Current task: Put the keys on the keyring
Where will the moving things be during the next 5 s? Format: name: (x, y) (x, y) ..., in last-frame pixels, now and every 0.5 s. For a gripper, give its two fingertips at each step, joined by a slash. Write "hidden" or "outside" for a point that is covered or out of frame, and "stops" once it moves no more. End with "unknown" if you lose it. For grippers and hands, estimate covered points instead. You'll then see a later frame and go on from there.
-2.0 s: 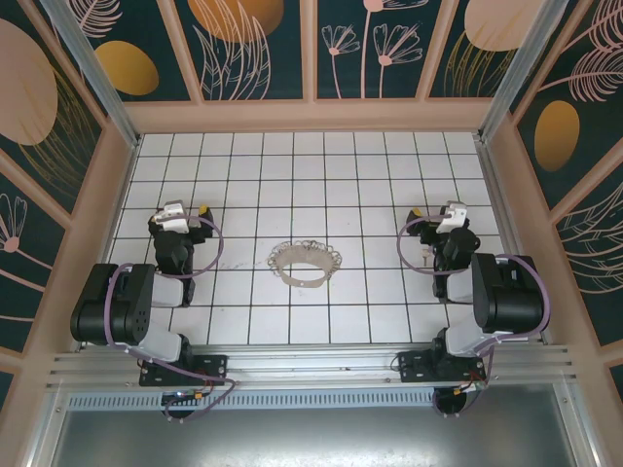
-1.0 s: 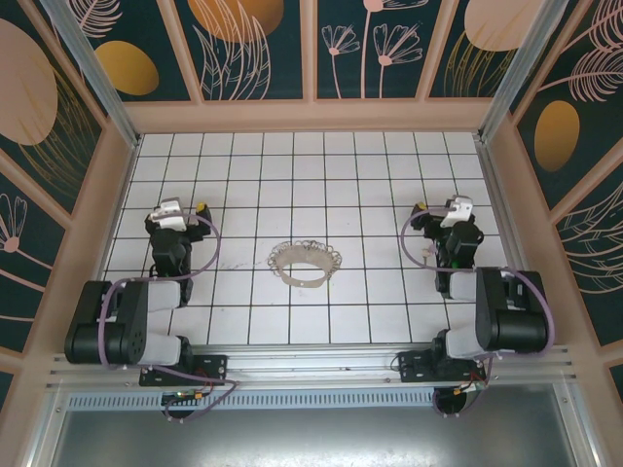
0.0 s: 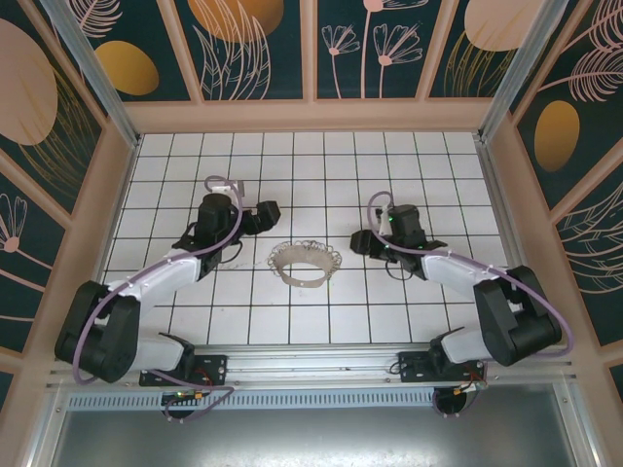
metal ring plate with keyrings: (304, 264) (304, 264) (302, 259) (303, 245) (307, 235) (307, 235) (307, 235) (307, 235) (308, 234) (309, 231) (312, 228)
robot's left gripper: (248, 212)/(274, 206) (256, 186)/(283, 179) (256, 182)/(283, 175) (253, 186)/(280, 179) (261, 186)/(285, 179) (265, 190)/(288, 182) (265, 191)/(289, 184) (267, 193)/(289, 185) (267, 193)/(290, 185) (267, 192)/(290, 184) (273, 193)/(293, 188)
robot's right gripper: (353, 241)/(367, 243) (333, 267)/(344, 268) (330, 263)/(335, 264) (326, 224)/(330, 225) (335, 219)/(348, 221) (335, 231)/(346, 231) (331, 226)/(340, 224) (331, 227)/(338, 226) (333, 227)/(333, 227) (340, 218)/(340, 218) (335, 213)/(335, 213)

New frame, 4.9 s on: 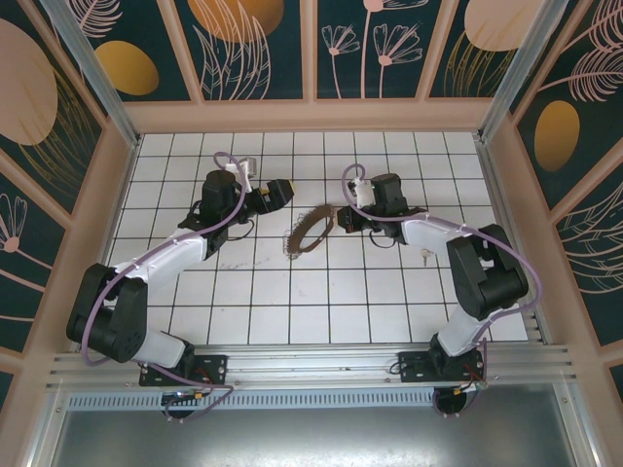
metal ring plate with keyrings: (311, 230) (316, 223) (319, 223) (319, 224) (322, 225) (322, 225) (320, 211) (316, 193) (317, 176) (322, 170) (323, 177)
robot's left gripper: (270, 193)/(292, 186) (289, 196)/(300, 194) (302, 188)/(310, 190) (315, 193)/(321, 197) (317, 197)/(322, 201) (323, 201)/(326, 203) (327, 201)/(327, 201) (324, 184)/(324, 184) (317, 160)/(317, 161) (323, 150)/(324, 150) (323, 156)/(323, 156)
robot's right gripper: (337, 216)/(337, 216) (333, 205)/(333, 205) (330, 206)/(330, 206) (328, 206)/(328, 206) (328, 205)/(328, 205) (328, 205)/(328, 205) (330, 204)/(334, 200) (348, 172)/(369, 163) (351, 167)/(358, 162) (339, 168)/(342, 164) (334, 160)/(335, 158)

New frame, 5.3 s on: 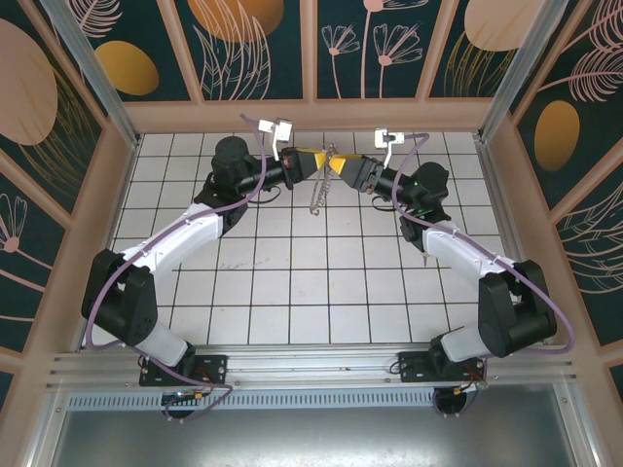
metal ring plate with keyrings: (322, 179) (319, 177) (316, 175) (328, 179) (339, 182) (346, 157) (344, 157) (334, 149) (339, 153) (328, 155) (324, 158)
robot's left gripper: (323, 155)/(324, 155) (323, 155)/(323, 155) (322, 155)/(322, 155) (307, 144)/(323, 155) (295, 110)/(315, 125) (306, 98)/(324, 113) (319, 107)/(323, 117) (322, 116)/(325, 124) (325, 119)/(328, 125) (326, 118)/(329, 123) (327, 118)/(327, 118)
robot's right gripper: (332, 160)/(333, 158) (329, 155)/(330, 154) (325, 153)/(326, 152) (339, 149)/(339, 149) (345, 144)/(345, 144) (351, 126)/(351, 126) (352, 113)/(352, 113) (344, 112)/(344, 112) (340, 114)/(340, 114) (335, 118)/(335, 118) (334, 119)/(334, 119)

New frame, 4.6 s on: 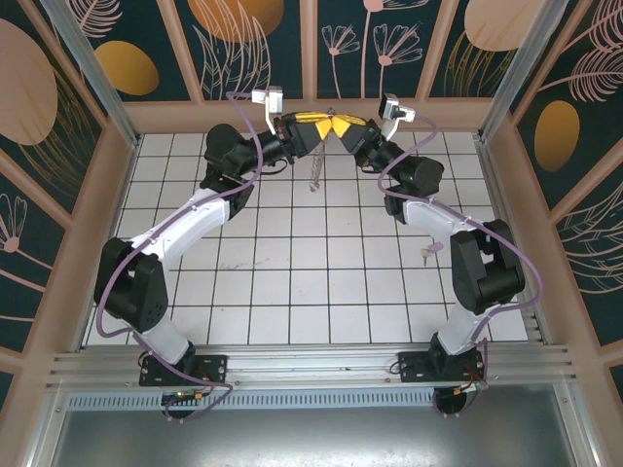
metal ring plate with keyrings: (321, 151) (325, 160) (326, 165) (330, 175) (334, 181) (335, 179) (335, 174) (339, 167) (342, 161) stops
robot's left gripper: (327, 118)/(329, 122) (327, 118)/(327, 118) (334, 125)/(334, 125) (338, 141)/(338, 141) (340, 142)/(340, 142) (340, 141)/(341, 141) (341, 140)/(341, 141) (319, 108)/(331, 127) (320, 107)/(327, 119) (324, 117)/(326, 127) (324, 116)/(325, 126)
robot's right gripper: (334, 118)/(334, 118) (335, 120)/(334, 117) (359, 116)/(363, 109) (351, 142)/(354, 133) (345, 149)/(347, 142) (343, 147)/(343, 142) (343, 142)/(343, 142) (349, 134)/(349, 134) (358, 125)/(358, 125) (354, 122)/(354, 122) (348, 123)/(348, 123)

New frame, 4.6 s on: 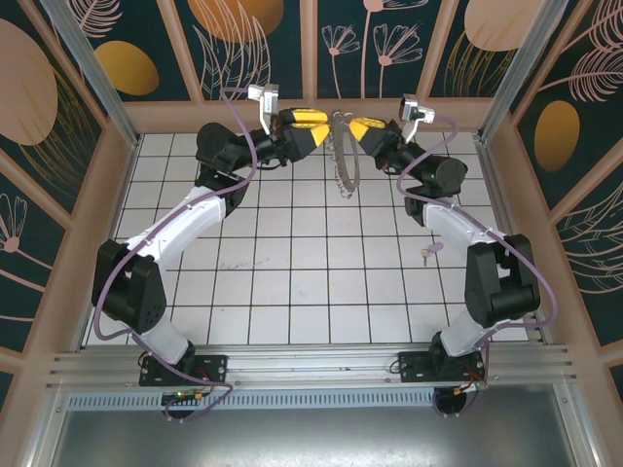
metal ring plate with keyrings: (344, 155) (340, 157) (337, 160) (334, 162) (335, 166) (338, 169) (346, 173) (345, 172) (343, 176) (341, 177) (345, 173)
robot's left gripper: (324, 117)/(326, 127) (325, 117)/(326, 126) (330, 121)/(331, 129) (333, 122)/(333, 126) (335, 125)/(336, 125) (342, 133)/(342, 133) (343, 143)/(343, 143) (343, 142)/(344, 142) (344, 139)/(344, 140) (343, 137)/(343, 137) (327, 118)/(334, 130)
robot's right gripper: (353, 122)/(353, 122) (347, 123)/(347, 123) (342, 125)/(342, 125) (339, 126)/(339, 126) (347, 127)/(348, 119) (353, 134)/(356, 127) (350, 139)/(352, 132) (349, 141)/(350, 136) (347, 143)/(348, 141) (346, 139)/(346, 139) (351, 132)/(351, 132)

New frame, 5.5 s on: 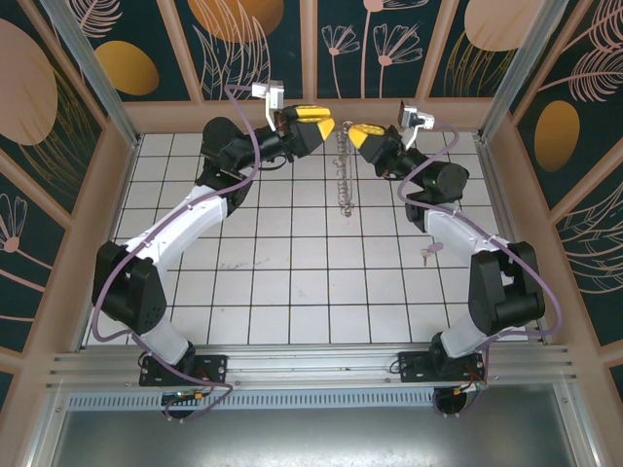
metal ring plate with keyrings: (345, 168) (340, 167) (339, 159) (339, 157) (337, 157) (334, 158) (331, 149) (355, 173) (344, 180) (333, 186) (327, 189)
robot's left gripper: (328, 112)/(331, 121) (333, 118)/(334, 125) (335, 123)/(336, 128) (337, 125)/(337, 129) (337, 126)/(337, 128) (338, 125)/(338, 127) (338, 125)/(338, 125) (343, 137)/(344, 137) (338, 144)/(339, 144) (332, 159)/(333, 159) (332, 160)/(332, 160)
robot's right gripper: (352, 129)/(352, 129) (347, 128)/(347, 128) (346, 128)/(346, 128) (345, 128)/(345, 128) (344, 127)/(344, 127) (344, 127)/(344, 127) (344, 126)/(344, 126) (375, 119)/(379, 115) (413, 145)/(422, 152) (424, 205)/(435, 215) (426, 240)/(434, 247)

